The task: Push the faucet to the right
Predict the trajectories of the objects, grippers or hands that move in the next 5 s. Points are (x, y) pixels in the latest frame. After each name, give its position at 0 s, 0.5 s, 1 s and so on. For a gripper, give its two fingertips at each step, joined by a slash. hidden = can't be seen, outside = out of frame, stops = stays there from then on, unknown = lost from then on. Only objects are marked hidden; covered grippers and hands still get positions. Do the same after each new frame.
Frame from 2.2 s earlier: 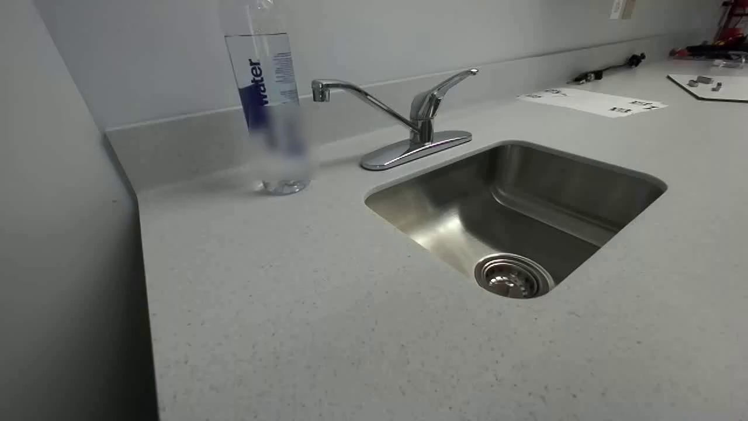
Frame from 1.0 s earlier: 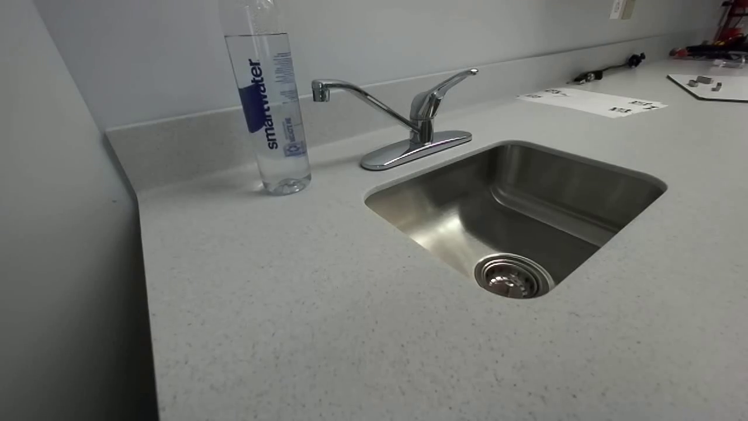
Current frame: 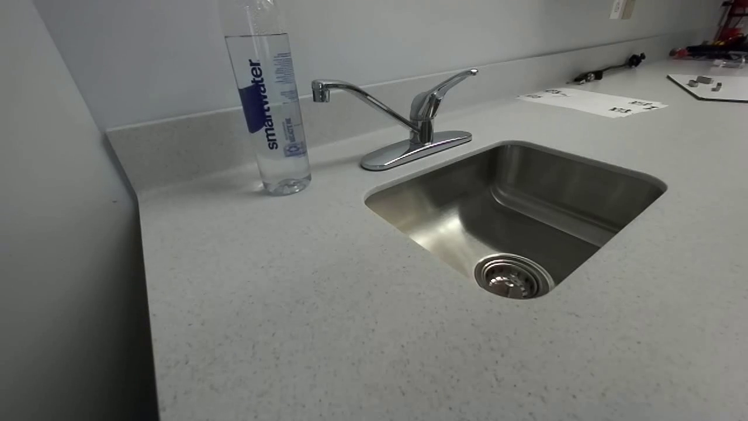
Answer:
gripper: outside outside outside outside outside outside outside outside outside outside (439, 26)/(385, 27)

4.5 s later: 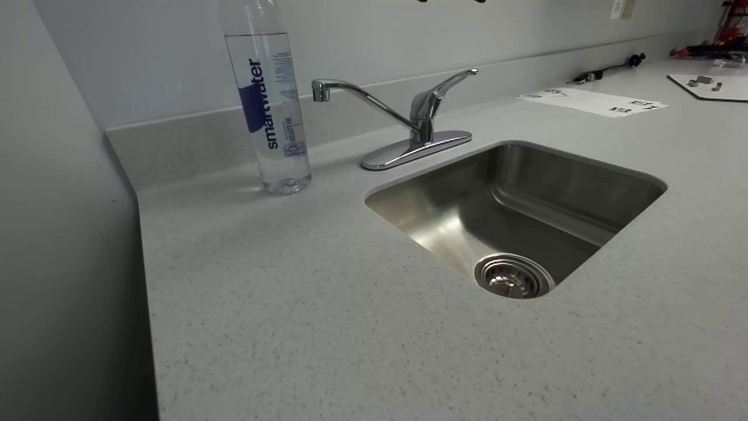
chrome faucet spout: (367, 101) (367, 101) (367, 101) (367, 101) (367, 101) (367, 101) (369, 101) (372, 102) (380, 103) (389, 104) (404, 106)
gripper: outside (436, 27)/(383, 29) (406, 44)/(353, 47) (380, 49)/(327, 53) (373, 58)/(322, 63) (381, 77)/(331, 84) (383, 79)/(332, 85) (388, 80)/(336, 86) (395, 81)/(343, 88) (412, 80)/(361, 90) (433, 79)/(382, 91)

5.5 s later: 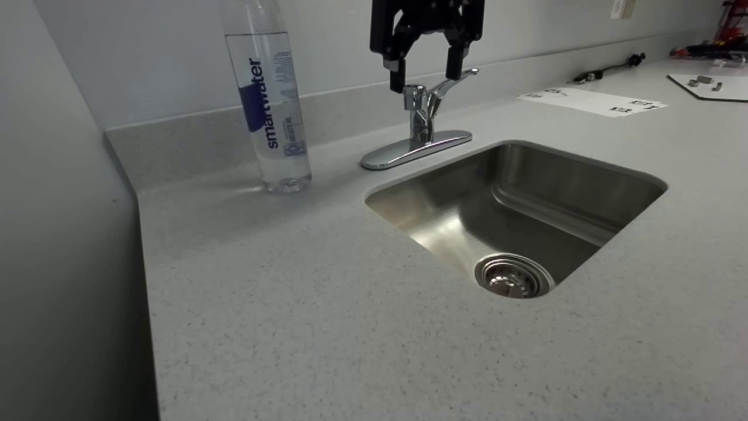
chrome faucet spout: (417, 109) (431, 109) (444, 106) (455, 104) (467, 101) (477, 99) (484, 97) (492, 95) stops
gripper: (451, 79)/(400, 92) (469, 80)/(418, 94) (488, 82)/(438, 96) (502, 84)/(453, 98) (514, 83)/(463, 97) (536, 80)/(485, 95) (544, 78)/(492, 92) (552, 73)/(498, 86) (577, 68)/(523, 83) (568, 52)/(513, 66) (553, 56)/(497, 70)

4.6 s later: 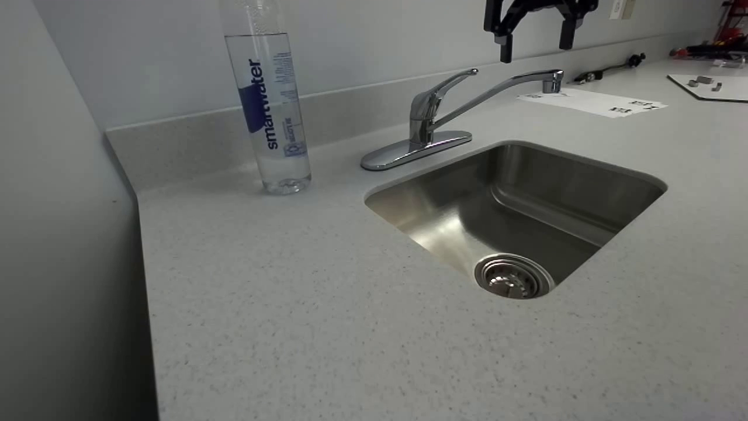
chrome faucet spout: (494, 95) (494, 95) (494, 95) (494, 93) (494, 91) (494, 90) (490, 88) (483, 87) (473, 86) (463, 84) (453, 82)
gripper: (564, 50)/(509, 63) (552, 61)/(497, 76) (566, 75)/(512, 95) (580, 76)/(527, 99) (585, 74)/(531, 95) (579, 68)/(526, 89) (568, 65)/(515, 86) (560, 63)/(509, 85) (542, 62)/(493, 81) (523, 61)/(476, 78) (512, 63)/(466, 77)

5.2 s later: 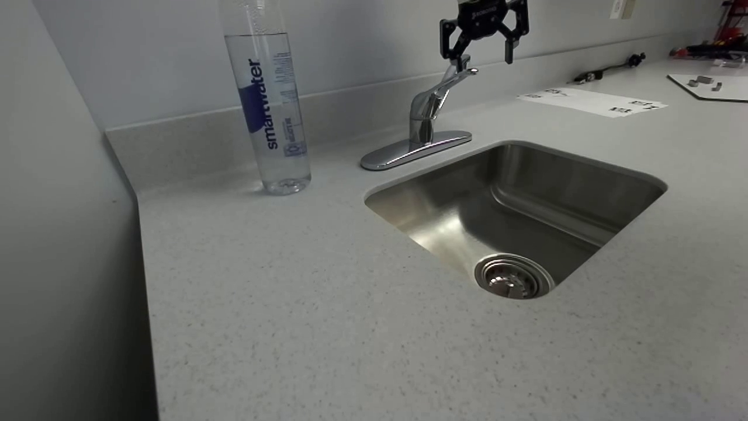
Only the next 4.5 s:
gripper: (508, 63)/(463, 77) (487, 52)/(443, 62) (470, 39)/(426, 45) outside outside outside outside outside outside outside

